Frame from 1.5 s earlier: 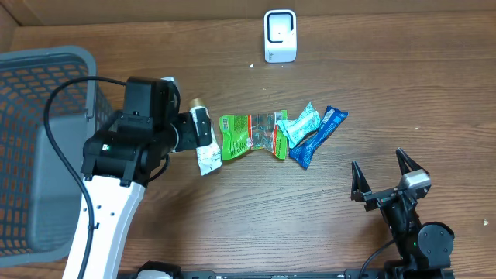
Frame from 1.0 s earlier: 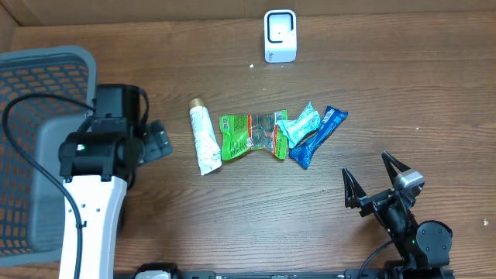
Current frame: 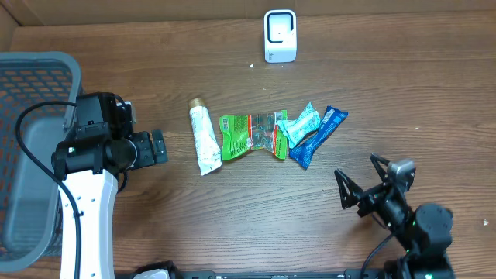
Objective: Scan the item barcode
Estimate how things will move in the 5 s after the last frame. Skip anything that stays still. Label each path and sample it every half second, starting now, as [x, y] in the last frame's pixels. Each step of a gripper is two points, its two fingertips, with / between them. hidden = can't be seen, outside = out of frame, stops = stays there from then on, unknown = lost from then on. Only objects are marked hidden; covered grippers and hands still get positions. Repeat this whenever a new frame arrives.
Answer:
dark blue snack bar: [319, 137] [319, 137] [319, 137] [319, 137] [319, 137] [319, 137] [317, 141] [326, 139] [329, 139] [329, 141] [336, 137]
robot's right gripper: [336, 171]/[369, 156] [334, 130]/[368, 122] [326, 125]/[358, 121] [324, 135]/[354, 141] [334, 94]/[358, 103] [330, 120]/[345, 132] [318, 134]/[330, 141] [339, 129]/[361, 136] [330, 126]/[345, 138] [315, 150]/[332, 158] [341, 136]/[360, 144]

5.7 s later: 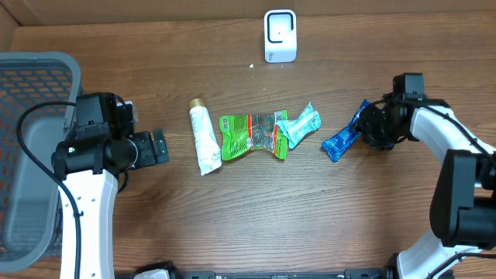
dark blue snack bar: [347, 132] [345, 127] [343, 127] [341, 127] [338, 129] [339, 132] [333, 121] [324, 106] [327, 70] [327, 27] [310, 21]
robot's right gripper: [351, 128]/[362, 137] [340, 122]/[353, 125] [353, 113]/[367, 121] [342, 119]/[355, 125] [340, 127]/[342, 128] [343, 125]/[344, 126] [319, 123]/[320, 123] [316, 105]/[316, 105] [318, 76]/[318, 76] [322, 6]/[322, 6] [309, 8]/[309, 8]

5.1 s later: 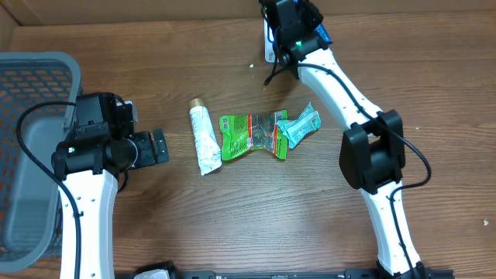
dark blue snack bar: [307, 20] [312, 11] [305, 24] [302, 27] [291, 46] [321, 68] [399, 105] [428, 123] [430, 128] stops
robot's right gripper: [309, 9]/[309, 9] [314, 2]/[314, 2] [304, 16]/[304, 16] [304, 16]/[304, 16] [291, 46]/[291, 46] [343, 55]/[343, 55] [404, 104]/[404, 104] [423, 109]/[436, 116] [403, 81]/[427, 102] [291, 99]/[303, 104] [267, 117]/[281, 121]

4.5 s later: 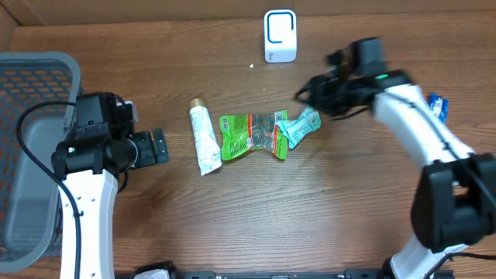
light teal packet: [300, 126] [300, 126] [310, 119] [311, 120] [312, 121] [313, 121] [314, 122] [311, 125] [309, 129] [312, 130] [321, 119]
robot's right gripper: [291, 99]/[303, 104] [267, 117]/[281, 121] [296, 141]/[314, 145] [317, 90]/[319, 91] [307, 112]/[307, 112] [318, 101]/[318, 101] [316, 119]/[316, 119] [306, 125]/[326, 131] [298, 119]/[318, 123] [286, 146]/[306, 145] [327, 113]/[347, 117]

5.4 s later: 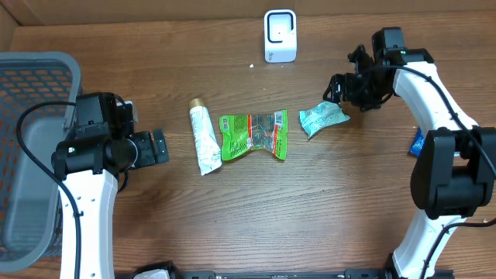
light teal packet: [322, 119] [322, 119] [317, 117] [313, 111] [313, 84] [305, 74] [304, 76] [310, 79] [312, 79] [313, 76] hidden
robot's right gripper: [324, 97]/[350, 100] [324, 107]/[342, 109] [327, 117]/[328, 117] [324, 100]/[325, 101] [328, 72]/[329, 72] [322, 65]/[323, 65] [320, 66]/[321, 66] [327, 71]/[328, 71] [328, 72]/[329, 71] [329, 71]/[330, 71] [327, 31]/[329, 31]

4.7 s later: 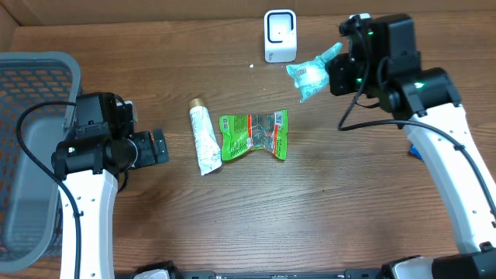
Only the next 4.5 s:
light teal packet: [313, 74] hidden hidden [282, 19] [285, 17] [289, 15] [292, 13] [334, 66] [373, 102] [400, 110]
robot's right gripper: [328, 65]/[330, 65] outside outside [286, 14]/[286, 13] [287, 12]/[287, 11] [287, 12]/[287, 11] [295, 18]/[296, 18] [353, 67]/[355, 67] [401, 103]/[402, 104] [419, 111]/[420, 111]

